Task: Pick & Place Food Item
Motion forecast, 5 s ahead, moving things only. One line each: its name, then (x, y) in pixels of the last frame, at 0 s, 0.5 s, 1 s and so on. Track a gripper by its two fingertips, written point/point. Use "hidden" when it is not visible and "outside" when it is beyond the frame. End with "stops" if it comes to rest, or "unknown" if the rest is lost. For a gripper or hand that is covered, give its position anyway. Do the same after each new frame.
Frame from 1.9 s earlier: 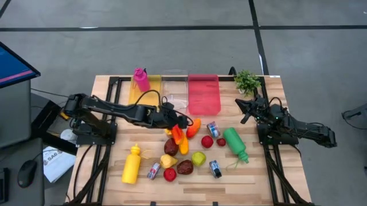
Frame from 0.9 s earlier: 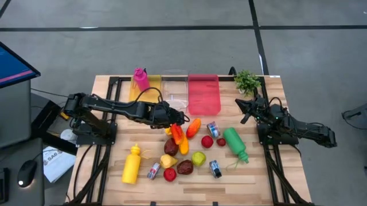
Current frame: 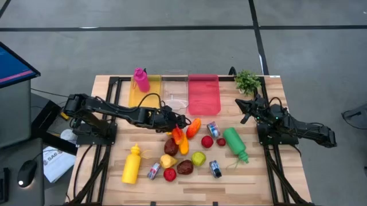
red mango: (178, 134) (180, 135) (182, 133) (183, 122) stops
robot's left gripper: (177, 126)/(187, 124) (175, 130)/(185, 127) (178, 130)/(188, 128) (186, 126)/(194, 127) (186, 126)/(194, 127) (186, 126)/(194, 128) (186, 126)/(194, 127) (187, 126)/(195, 127) (193, 119)/(200, 124) (188, 120)/(196, 126) (177, 128)/(188, 130)

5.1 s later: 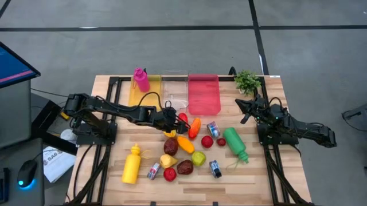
robot's left gripper: (177, 128)/(187, 130) (177, 138)/(187, 136) (167, 137)/(177, 135) (165, 126)/(175, 123) (164, 126)/(174, 124) (165, 127)/(175, 125) (166, 128)/(174, 126) (168, 127)/(171, 127) (170, 127)/(170, 127) stops

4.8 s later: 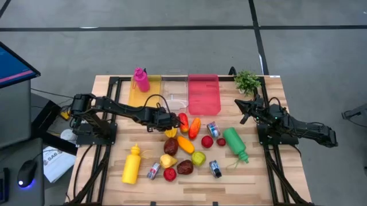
yellow starfruit: (171, 130) (174, 127) (176, 118) (172, 87) (183, 86) (196, 93) (196, 99) stops
robot's left gripper: (169, 127)/(170, 127) (175, 125)/(175, 125) (174, 116)/(174, 116) (168, 84)/(168, 84) (182, 87)/(182, 87) (194, 94)/(194, 94) (193, 95)/(195, 96) (195, 91)/(197, 92) (197, 91)/(198, 91) (196, 88)/(196, 88) (192, 82)/(192, 82)

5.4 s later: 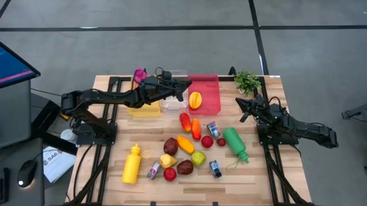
robot's left gripper: (192, 82)/(192, 82) (192, 83)/(192, 83) (192, 83)/(192, 83) (192, 121)/(192, 121) (184, 129)/(184, 129) (179, 126)/(179, 126) (184, 125)/(184, 125) (190, 121)/(190, 121) (189, 121)/(189, 121) (188, 119)/(188, 119) (184, 122)/(184, 122)

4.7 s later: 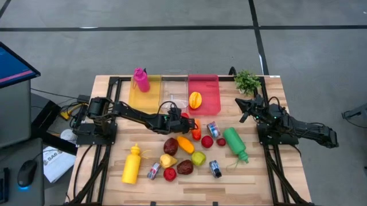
red mango: (185, 122) (184, 123) (185, 125) (186, 125) hidden (173, 126) stops
robot's left gripper: (186, 120)/(186, 120) (182, 125)/(182, 125) (176, 120)/(176, 120) (191, 120)/(191, 120) (178, 128)/(178, 128) (169, 122)/(169, 122) (171, 125)/(171, 125) (168, 124)/(173, 126) (165, 123)/(177, 130) stops

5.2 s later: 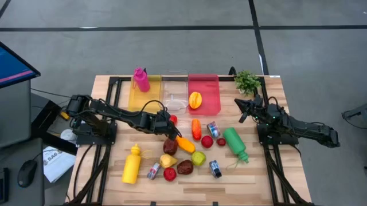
red mango: (172, 125) (173, 125) (173, 125) (175, 124) (177, 124) (182, 110) (186, 90) (185, 77) stops
robot's left gripper: (163, 124)/(175, 130) (163, 125)/(175, 131) (166, 127)/(175, 132) (167, 131)/(174, 135) (170, 131)/(176, 135) (186, 111)/(190, 117) (186, 92)/(191, 99) (184, 79)/(189, 85) stops
robot's right gripper: (235, 99)/(235, 99) (234, 100)/(235, 99) (234, 100)/(235, 99) (234, 100)/(235, 99) (234, 100)/(235, 100) (235, 98)/(235, 98) (242, 91)/(242, 91) (243, 90)/(243, 90) (231, 86)/(231, 86) (216, 83)/(216, 83) (206, 82)/(206, 82)

